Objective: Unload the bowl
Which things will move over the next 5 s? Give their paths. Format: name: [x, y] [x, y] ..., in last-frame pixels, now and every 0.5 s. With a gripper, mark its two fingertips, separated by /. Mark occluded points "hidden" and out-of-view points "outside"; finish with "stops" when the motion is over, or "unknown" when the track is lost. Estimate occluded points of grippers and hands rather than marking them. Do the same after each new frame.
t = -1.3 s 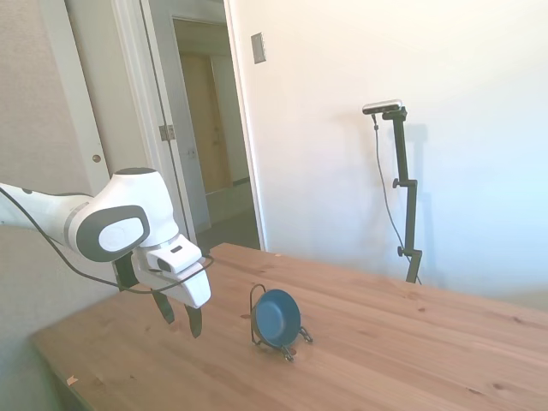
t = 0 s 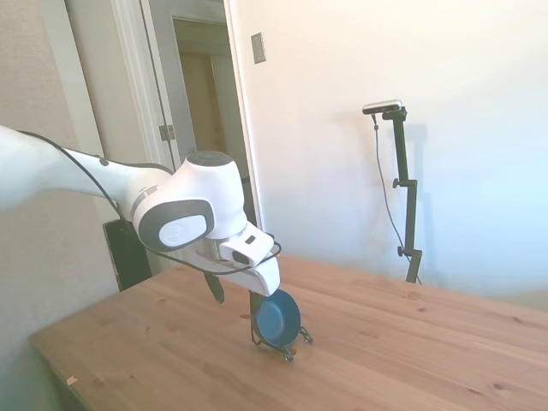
blue bowl: [276, 319] [276, 319] [276, 319] [276, 319] [276, 319] [276, 319] [276, 319] [276, 321] [277, 319] [268, 312] [227, 333]
gripper: [255, 314]/[224, 300] [271, 310]/[238, 299] [272, 315]/[240, 304] [269, 311]/[236, 301] [265, 313]/[233, 301] [264, 315]/[231, 302] [257, 316]/[241, 310] [252, 314]/[249, 312] [254, 307]/[254, 307] [242, 299]/[241, 299] [199, 325]/[199, 325]

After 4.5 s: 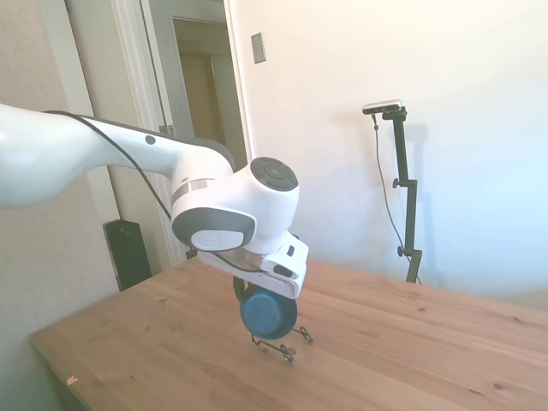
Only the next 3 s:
blue bowl: [268, 312] [227, 333] [228, 350] [226, 356] stops
gripper: [242, 299]/[241, 299] [199, 325]/[199, 325] [199, 349]/[199, 349] [203, 351]/[202, 351] [212, 349]/[198, 347] [225, 339]/[196, 333] [218, 317]/[189, 308]

